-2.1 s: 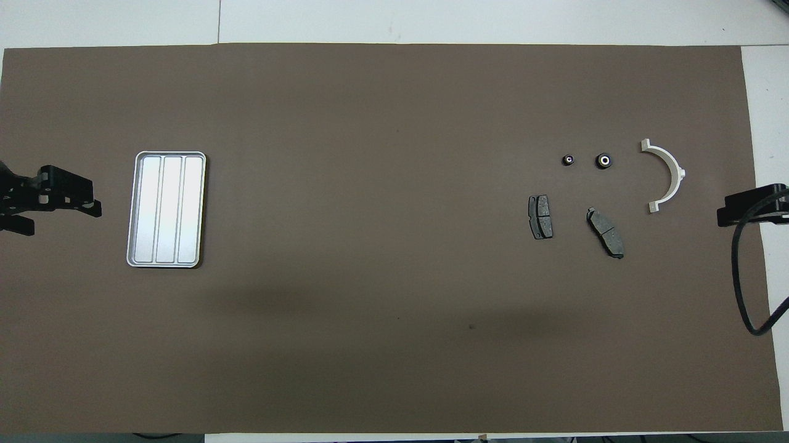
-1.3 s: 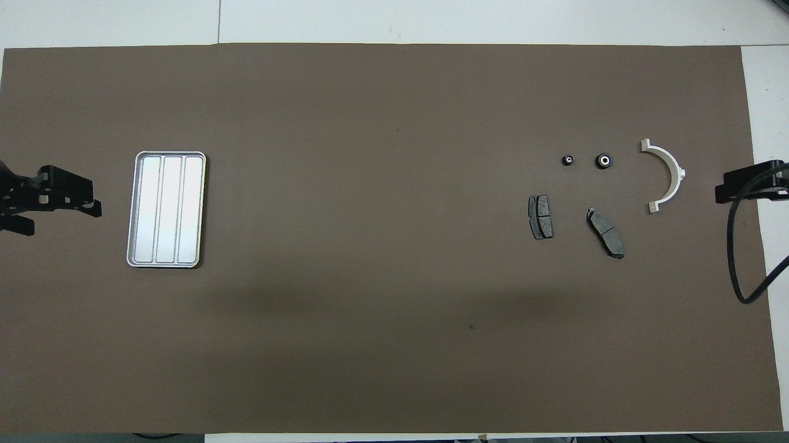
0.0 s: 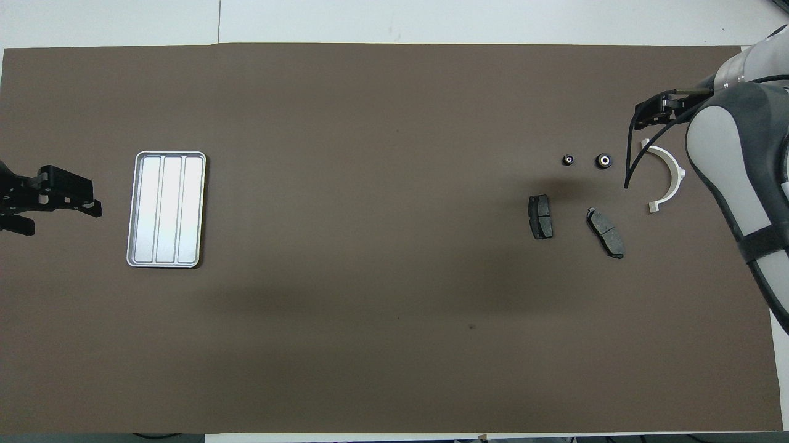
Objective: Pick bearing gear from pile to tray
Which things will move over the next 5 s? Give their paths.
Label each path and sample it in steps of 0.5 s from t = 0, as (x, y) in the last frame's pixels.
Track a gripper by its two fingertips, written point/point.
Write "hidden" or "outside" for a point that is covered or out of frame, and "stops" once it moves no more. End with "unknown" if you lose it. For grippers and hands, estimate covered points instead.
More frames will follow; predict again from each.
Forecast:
robot's right gripper: (691, 127)/(639, 124) (662, 121)/(614, 118) (644, 131)/(599, 129) (635, 154)/(592, 154) (630, 163)/(588, 162) (615, 165)/(596, 165) (613, 164)/(598, 164) (610, 144)/(594, 144) (551, 134)/(532, 133) (451, 172)/(432, 170) (409, 196)/(392, 195)

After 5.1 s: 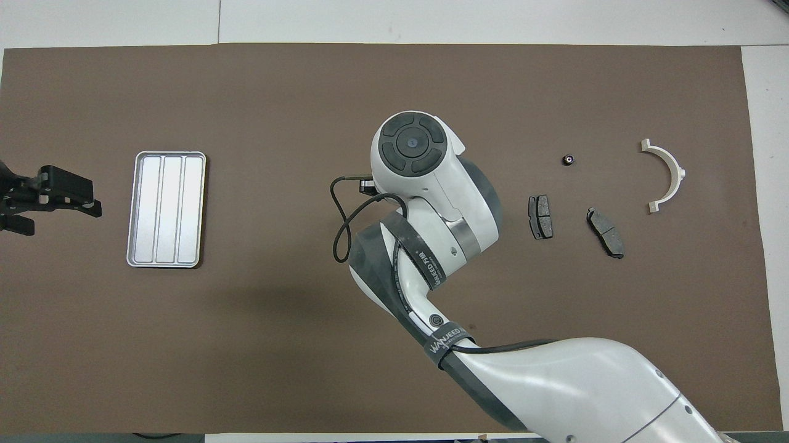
robot's left gripper: (93, 209)/(30, 226) (93, 209)/(30, 226) (93, 209)/(29, 226) (90, 195)/(26, 214) (156, 168)/(99, 193) (307, 171)/(261, 199) (371, 164)/(333, 187) (401, 184)/(362, 204) (400, 201)/(362, 219) (395, 204)/(369, 217) (390, 213)/(377, 219)
robot's right gripper: (410, 199)/(393, 198) (399, 216)/(383, 215) (397, 221)/(381, 221) (407, 220)/(370, 218) (486, 160)/(435, 157) (613, 108)/(561, 115) (614, 111)/(567, 120) (594, 129)/(551, 137) (588, 149)/(548, 157) (586, 156)/(551, 164) (570, 159)/(559, 161)

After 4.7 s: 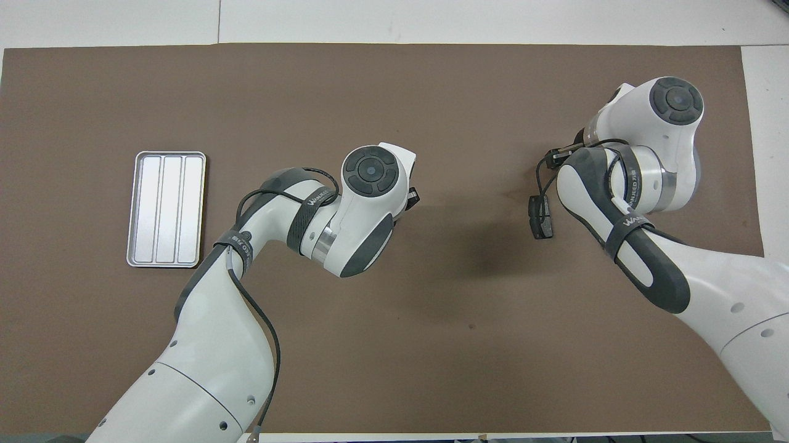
larger black bearing gear: hidden hidden (266, 196) (176, 211) (172, 231) (172, 234) (171, 235) (171, 235) hidden (171, 235) (171, 235)
robot's left gripper: (392, 210)/(378, 216) (371, 205)/(357, 212) (263, 186)/(247, 192) (172, 203)/(155, 206) (179, 221)/(163, 223) (176, 225)/(161, 226) (181, 223)/(154, 226) (219, 194)/(174, 203) (284, 193)/(241, 209) (373, 199)/(333, 219) (385, 207)/(346, 225)
robot's right gripper: (579, 158)/(552, 164) (570, 159)/(559, 161) (556, 140)/(545, 141) (450, 168)/(437, 168) (376, 220)/(364, 219) (379, 226)/(369, 226) (382, 230)/(371, 229) (394, 227)/(359, 224) (481, 158)/(433, 154) (617, 123)/(561, 122) (745, 134)/(676, 135)

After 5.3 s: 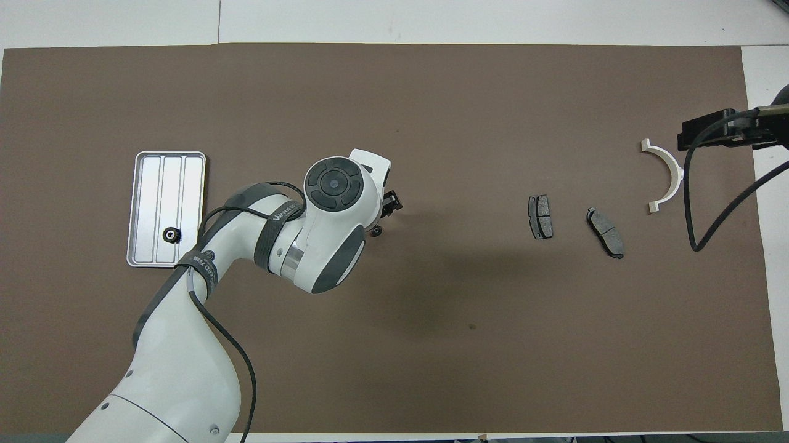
smaller black bearing gear: (376, 230) hidden hidden hidden (216, 192) (184, 192) (162, 195) stops
robot's left gripper: (384, 211)/(347, 229) (386, 216)/(355, 231) (388, 221)/(359, 234) (373, 225)/(363, 229) (267, 189)/(256, 193) (176, 186)/(165, 188) (164, 192)/(153, 194) (169, 193)/(151, 196) (150, 176)/(101, 186) (84, 182)/(24, 197) (56, 196)/outside
robot's right gripper: (760, 148)/(688, 149) (784, 185)/(712, 183) (785, 198)/(713, 195) stops

